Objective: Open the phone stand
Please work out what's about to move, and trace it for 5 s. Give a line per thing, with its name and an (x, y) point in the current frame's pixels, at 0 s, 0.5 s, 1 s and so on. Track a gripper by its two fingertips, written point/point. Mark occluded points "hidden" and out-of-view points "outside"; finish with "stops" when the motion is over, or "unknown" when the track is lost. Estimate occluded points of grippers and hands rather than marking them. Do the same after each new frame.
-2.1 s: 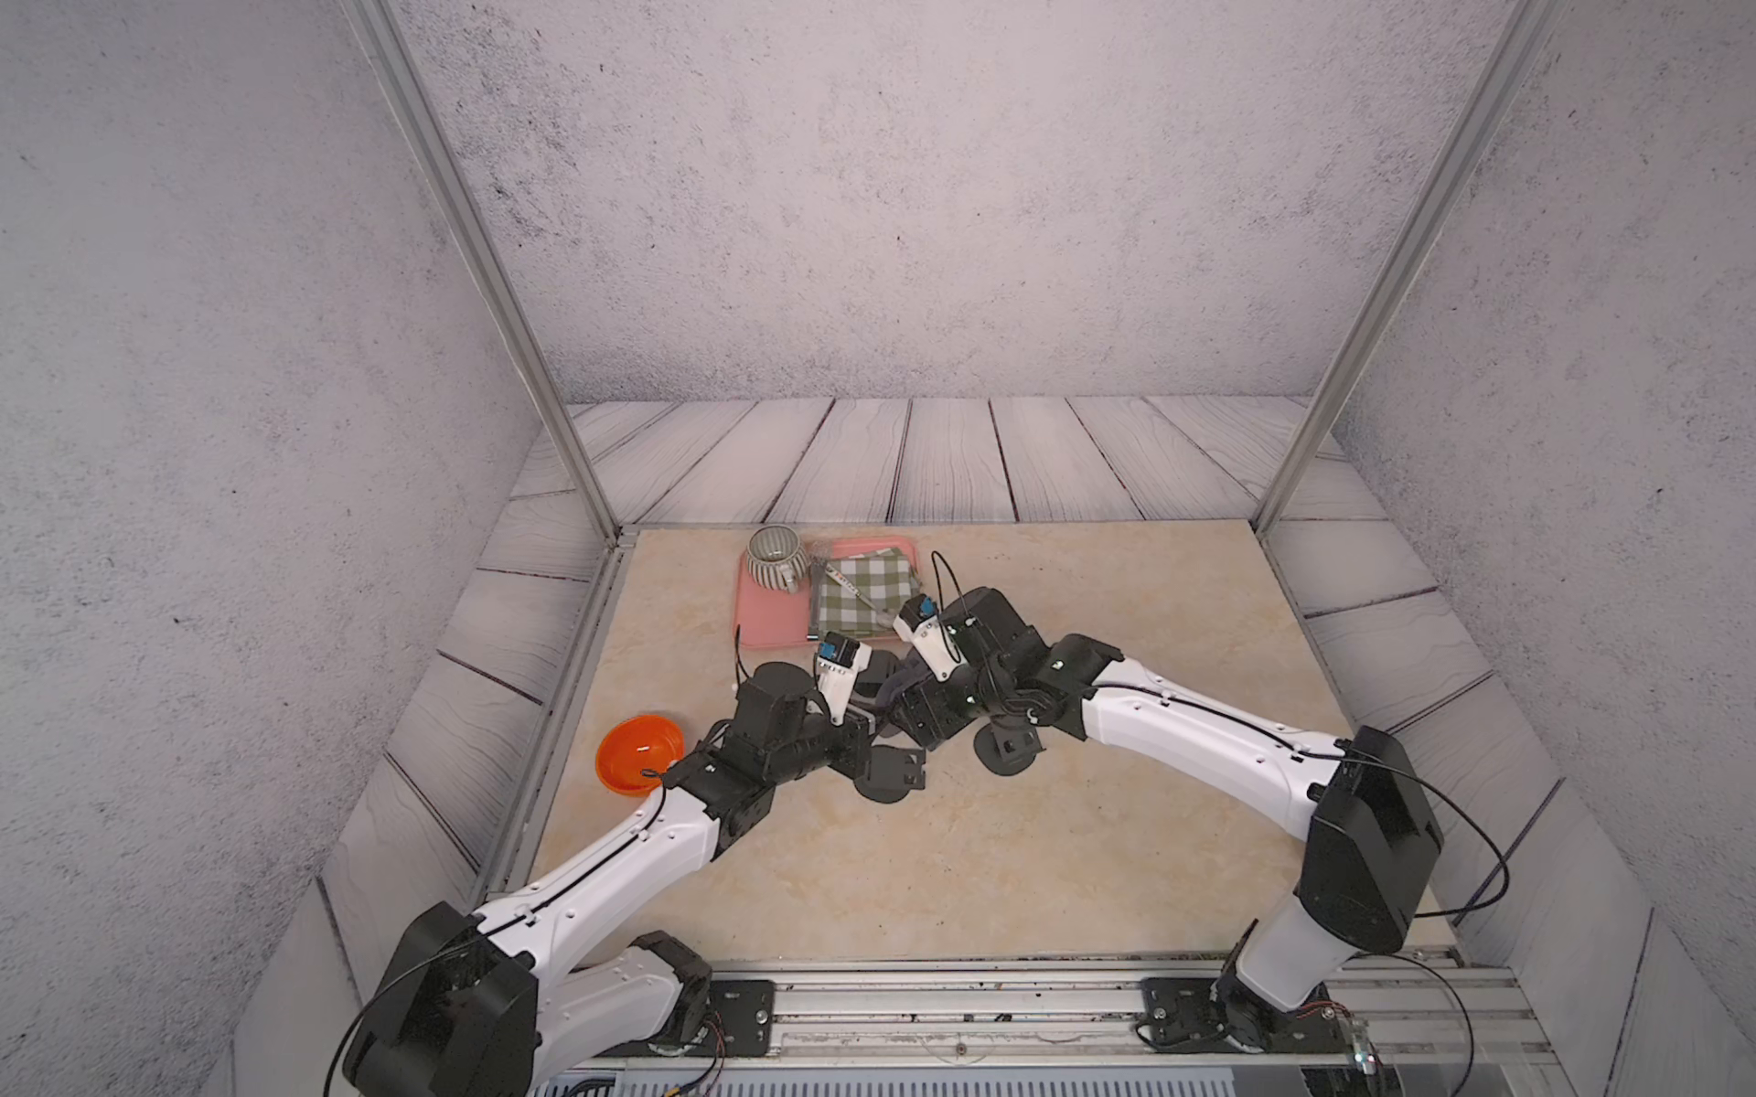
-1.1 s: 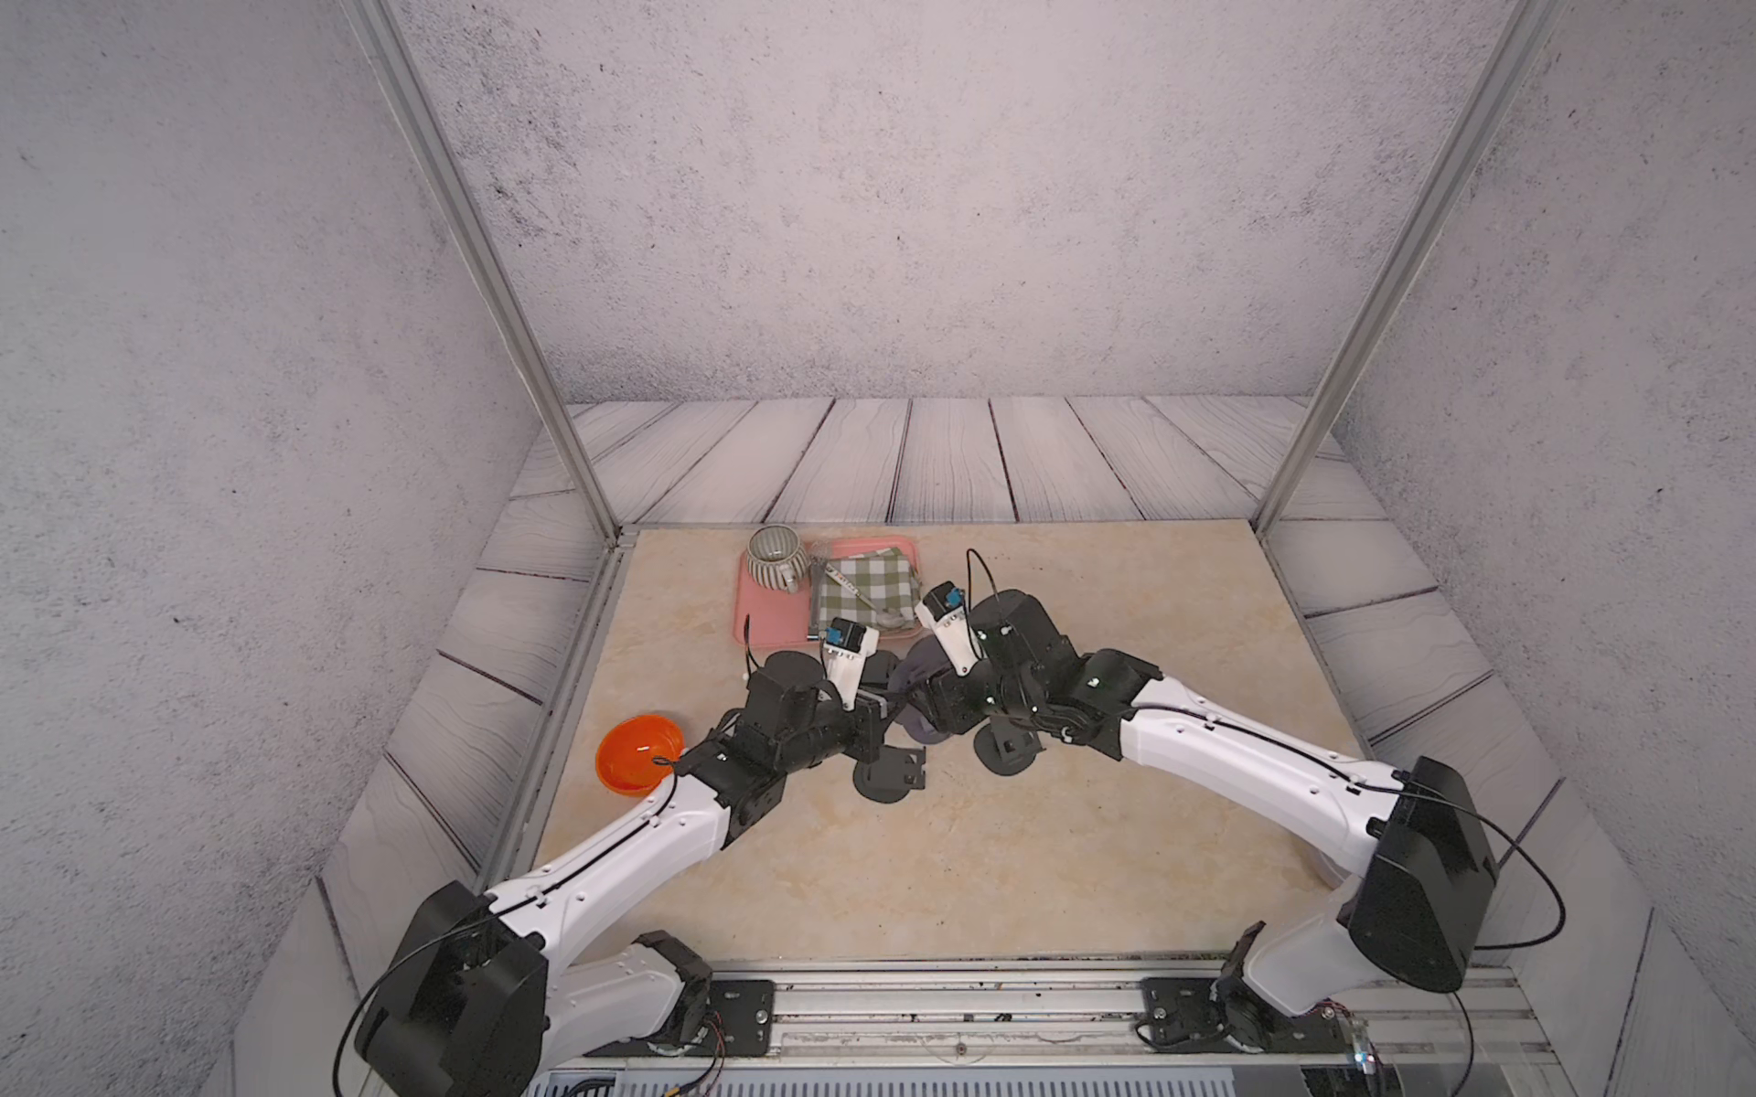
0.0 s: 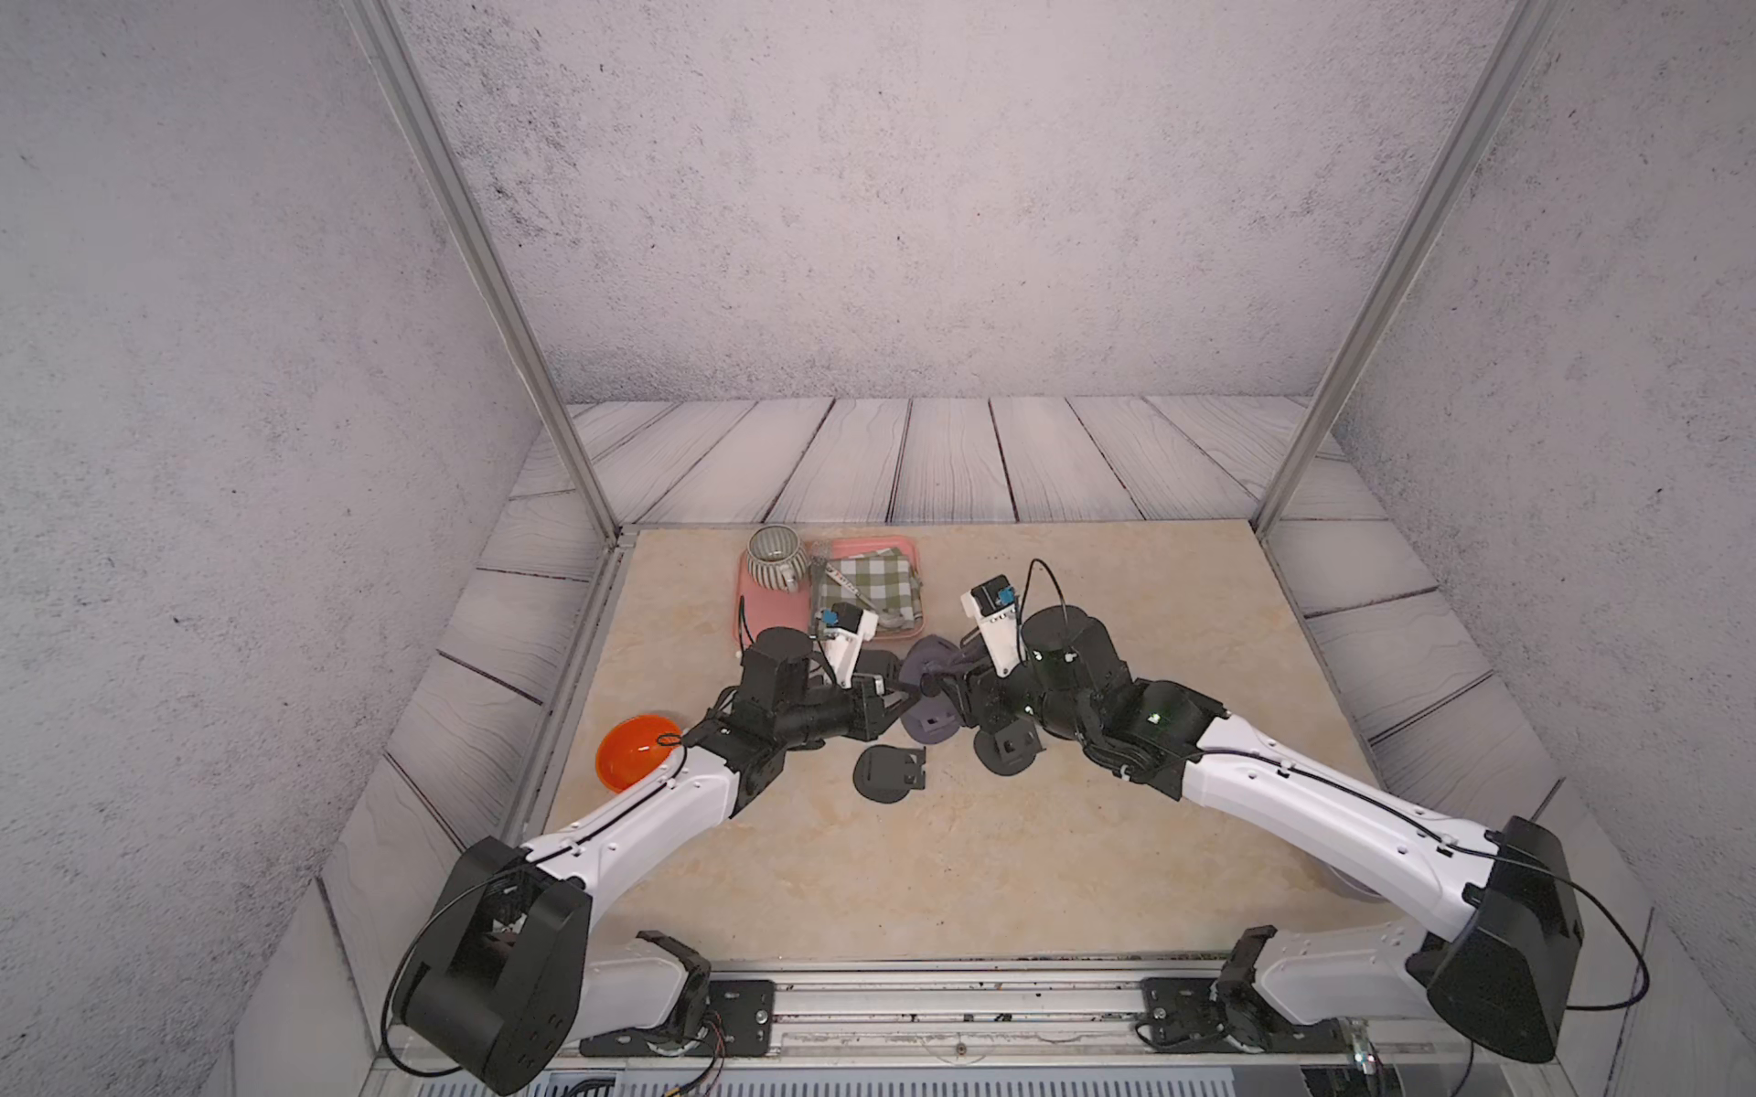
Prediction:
purple phone stand: (938, 677) (864, 677) (870, 675) (889, 672) (895, 669) (897, 668) (912, 658) (947, 637) (1021, 624) (1065, 626) (1067, 642)
robot's left gripper: (912, 691)/(913, 691) (845, 691)/(846, 691) (864, 685)/(865, 685) (883, 687)/(883, 687) (886, 685)/(886, 685) (878, 688)/(895, 684) (820, 682)/(869, 677) (806, 698)/(859, 695) (805, 705)/(859, 702) stops
robot's right gripper: (936, 677)/(974, 656) (923, 689)/(983, 652) (907, 700)/(964, 662) (905, 691)/(953, 656) (906, 686)/(940, 660) (905, 683)/(940, 657) (914, 671)/(952, 647) (951, 625)/(993, 610) (1037, 597)/(1081, 594) (1057, 618)/(1099, 618) (1056, 635)/(1097, 636)

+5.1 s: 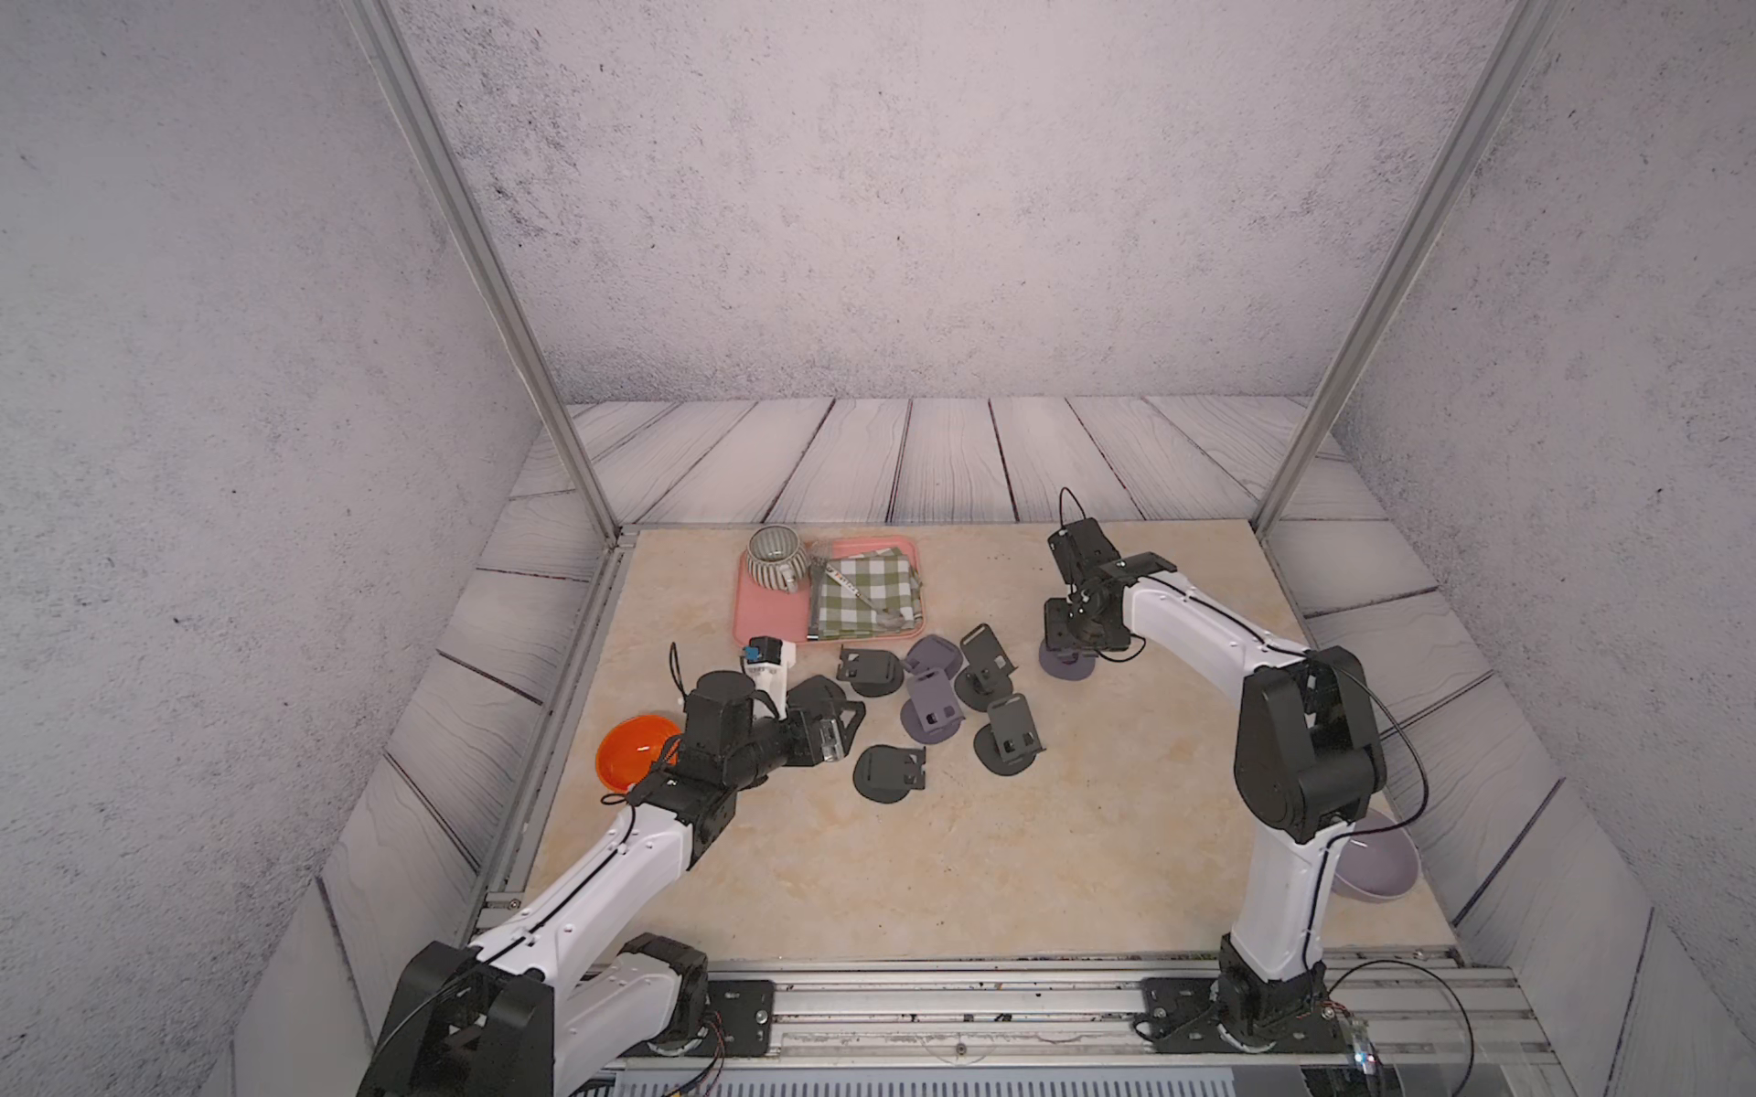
robot's left gripper: (810, 712)/(864, 709) (809, 722)/(862, 719) (811, 733)/(865, 729) (827, 766)/(872, 767) (853, 798)/(854, 798) (868, 811)/(869, 812) (872, 810)/(873, 810) (873, 792)/(874, 792) (869, 782)/(870, 782) (863, 777)/(865, 777) (802, 758)/(868, 758)
robot's right gripper: (1056, 637)/(1097, 637) (1041, 646)/(1099, 647) (1045, 635)/(1111, 638) (1001, 683)/(1047, 676) (936, 756)/(937, 756) (903, 741)/(904, 740) (905, 740)/(906, 739) (915, 749)/(920, 746) (894, 771)/(938, 738) (899, 787)/(939, 755) (889, 787)/(928, 755)

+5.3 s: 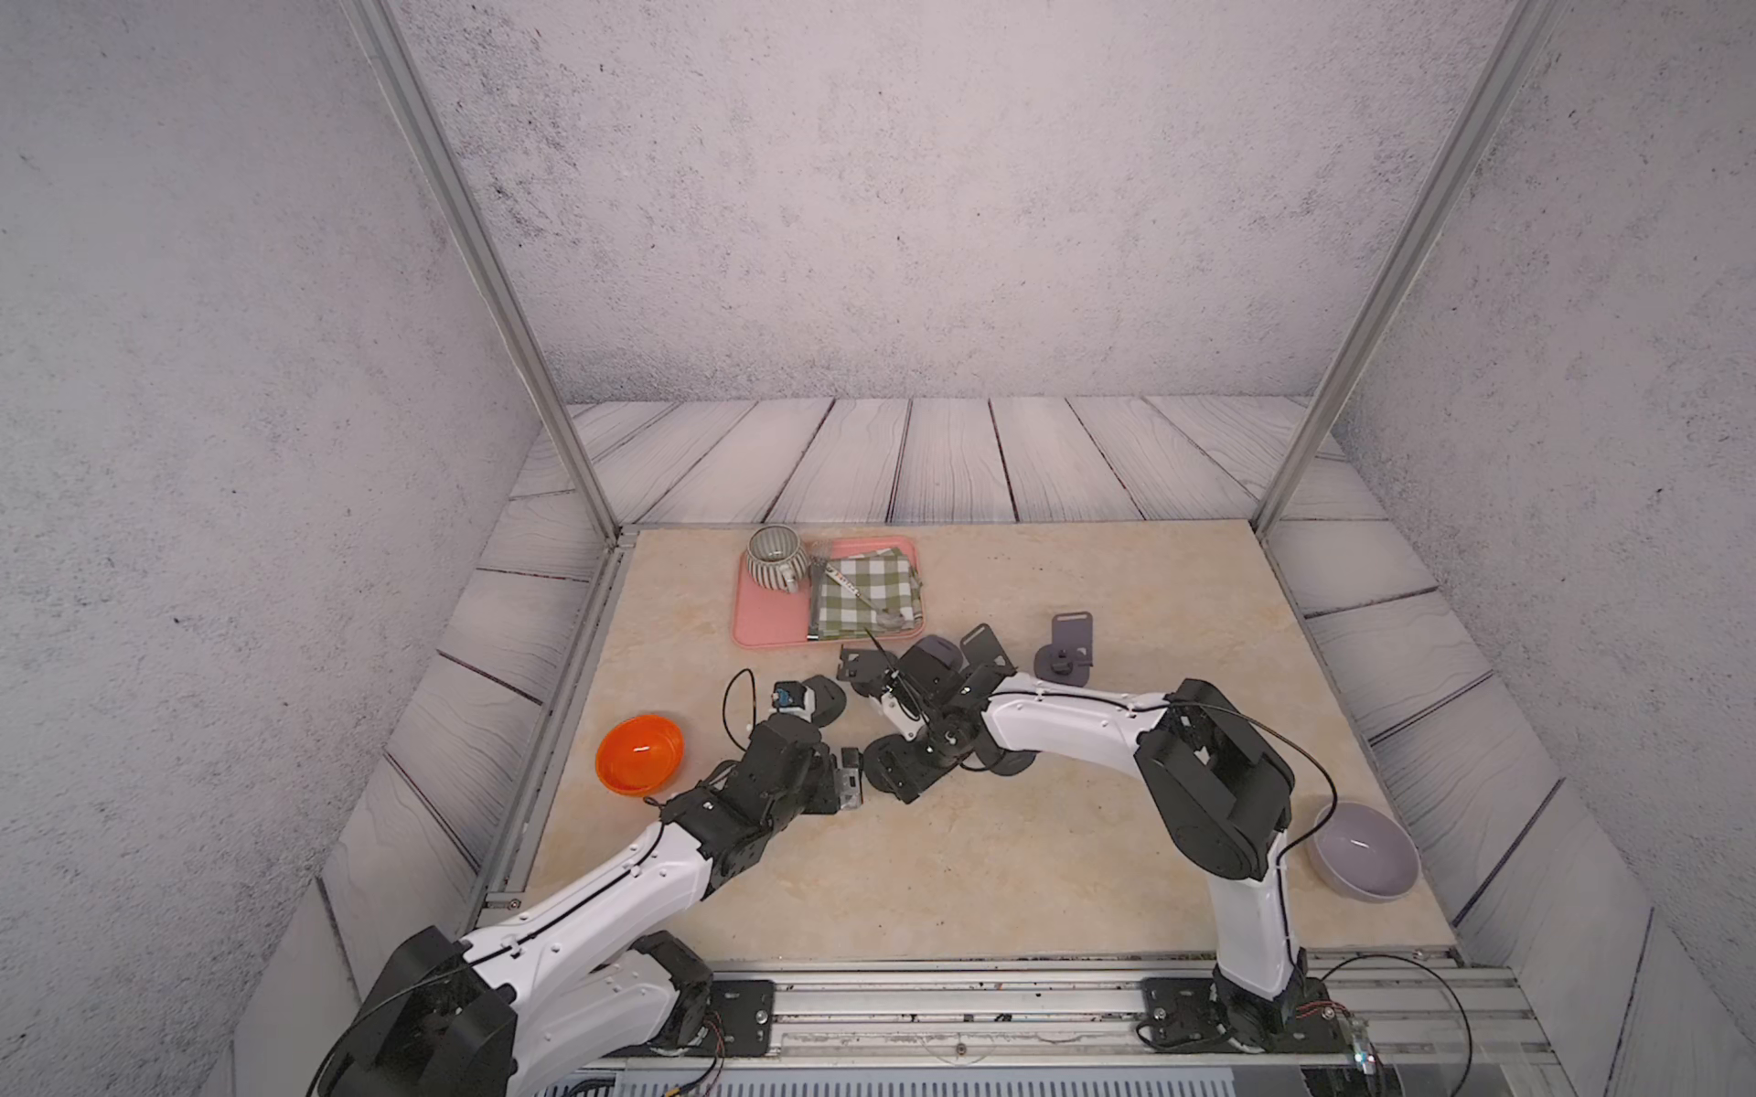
dark grey phone stand: (895, 765) (895, 766) (895, 767) (897, 764) (895, 734) (897, 711) (901, 704) (903, 699) (903, 694) stops
robot's left gripper: (793, 762)/(860, 761) (792, 764)/(860, 764) (791, 766)/(858, 765) (792, 767)/(859, 767) (807, 757)/(868, 762) (821, 733)/(870, 737) (834, 720)/(874, 721) (865, 706)/(884, 705) (879, 697)/(880, 697) (862, 690)/(863, 690) (864, 688)/(864, 689)
robot's right gripper: (887, 790)/(930, 755) (883, 802)/(932, 761) (895, 794)/(925, 769) (901, 792)/(931, 768) (898, 763)/(931, 739) (900, 745)/(934, 722) (899, 745)/(933, 722) (896, 737)/(929, 716) (895, 731)/(928, 709) stops

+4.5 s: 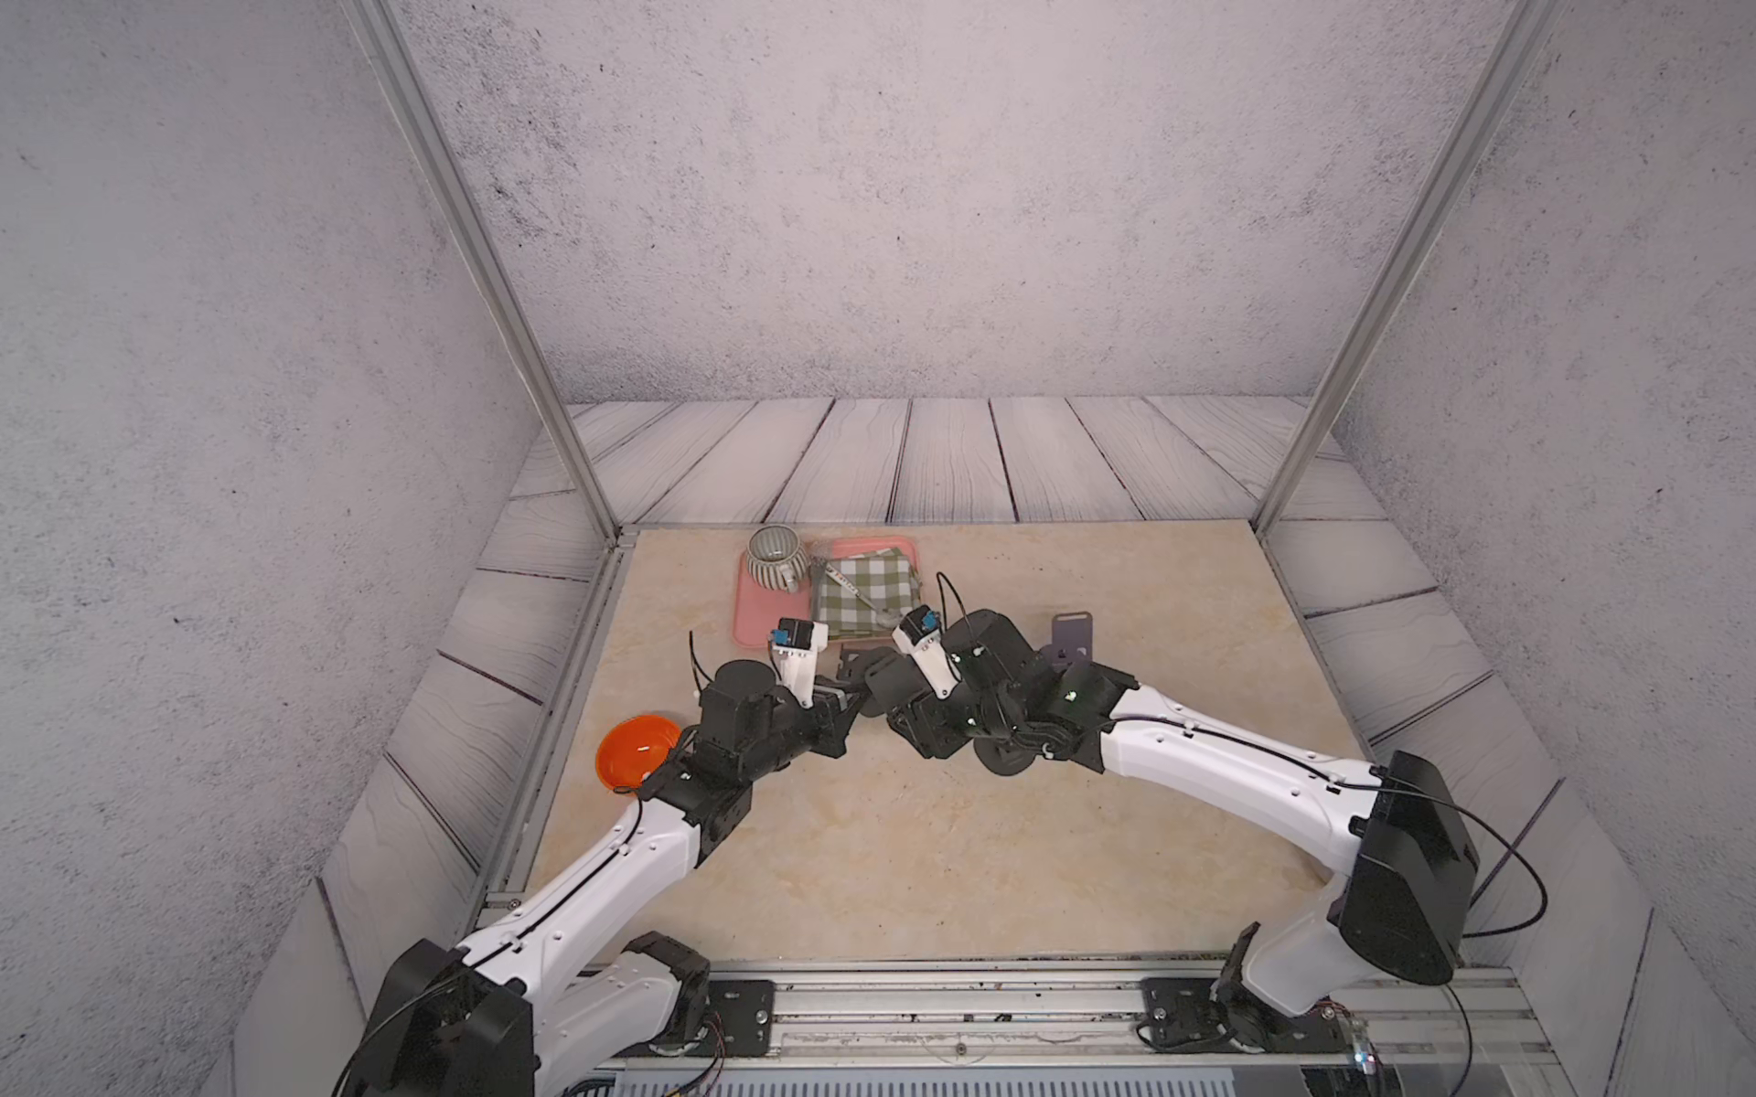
robot's right gripper: (889, 723)/(922, 700) (893, 721)/(926, 697) (885, 721)/(932, 687) (865, 717)/(918, 674) (852, 714)/(901, 677) (839, 704)/(882, 674) (836, 693)/(875, 671) (841, 693)/(866, 679) (849, 693)/(876, 679) (868, 675)/(898, 659) (889, 677)/(920, 659)

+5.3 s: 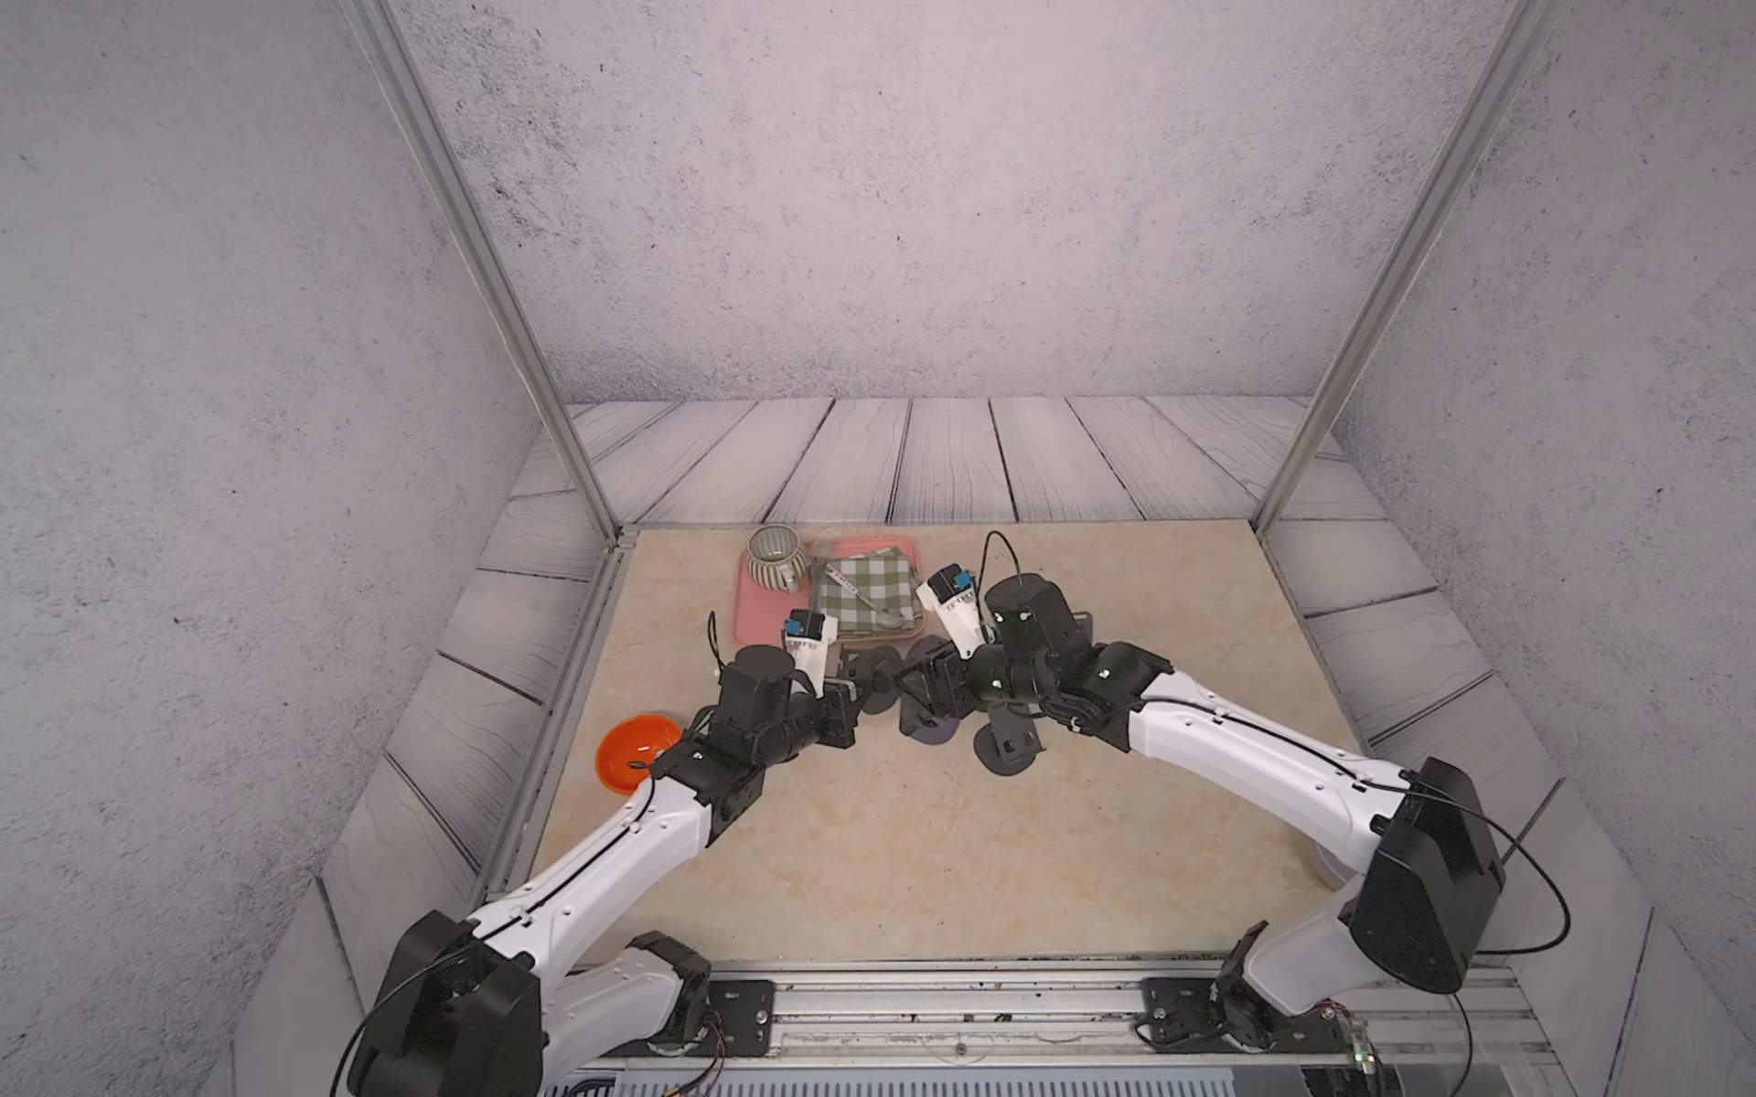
dark grey phone stand: (883, 680) (875, 680) (873, 684) (873, 688) (876, 687) (881, 686) (919, 666) (993, 647) (1046, 671) (1076, 696) (1081, 715)
robot's left gripper: (864, 686)/(864, 686) (827, 688)/(828, 688) (845, 694)/(846, 694) (860, 695)/(861, 695) (867, 693)/(868, 693) (850, 694)/(882, 694) (796, 703)/(856, 701) (798, 709)/(859, 707) stops
robot's right gripper: (897, 677)/(928, 659) (896, 689)/(948, 660) (884, 700)/(934, 672) (884, 698)/(931, 672) (884, 693)/(921, 673) (889, 689)/(920, 673) (918, 671)/(954, 654) (988, 648)/(1028, 636) (1044, 665)/(1086, 658) (1067, 696)/(1109, 692) (1065, 715)/(1107, 713)

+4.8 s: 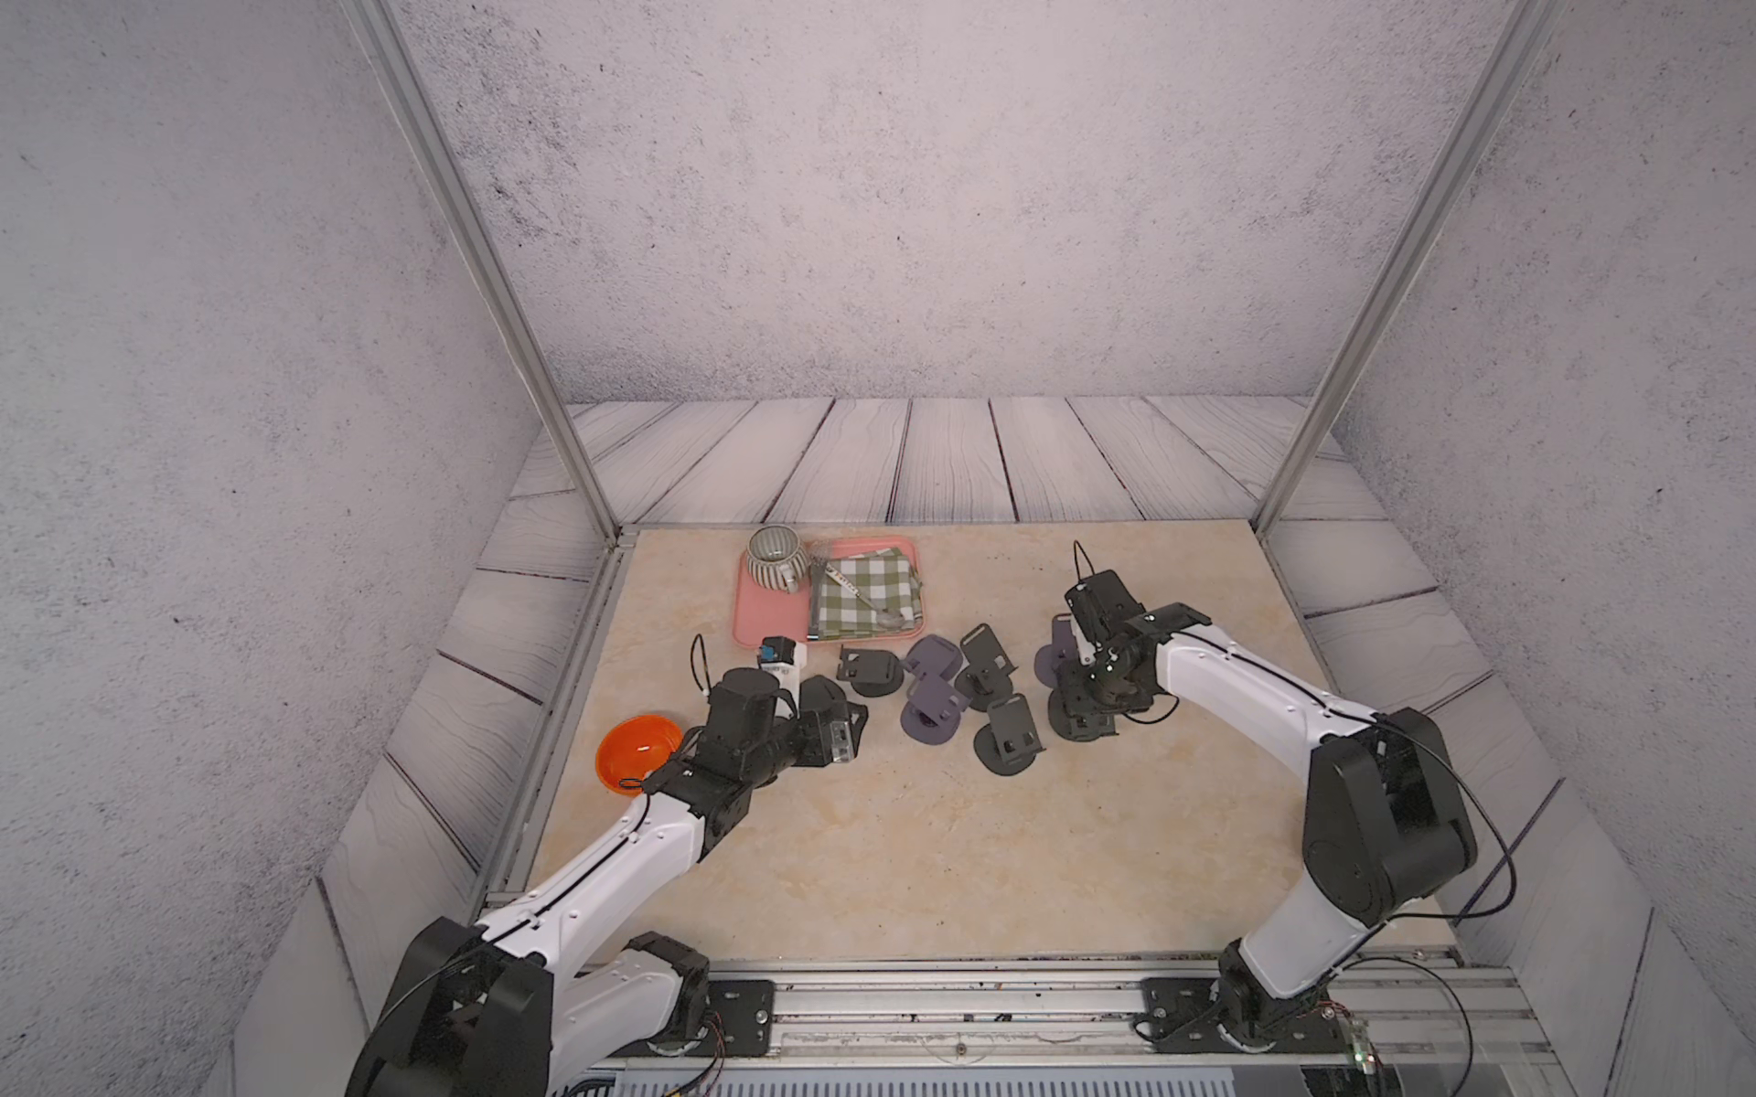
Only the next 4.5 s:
purple phone stand: (930, 710) (930, 710) (930, 710) (930, 710) (930, 710) (930, 710) (930, 710) (930, 709) (935, 701) (947, 678)
robot's right gripper: (1066, 704)/(1107, 702) (1060, 719)/(1109, 716) (1057, 697)/(1125, 695) (1004, 690)/(1067, 672) (935, 717)/(990, 682) (912, 711)/(964, 675) (904, 717)/(955, 681) (912, 706)/(943, 685) (919, 704)/(951, 683) (929, 663)/(964, 641)

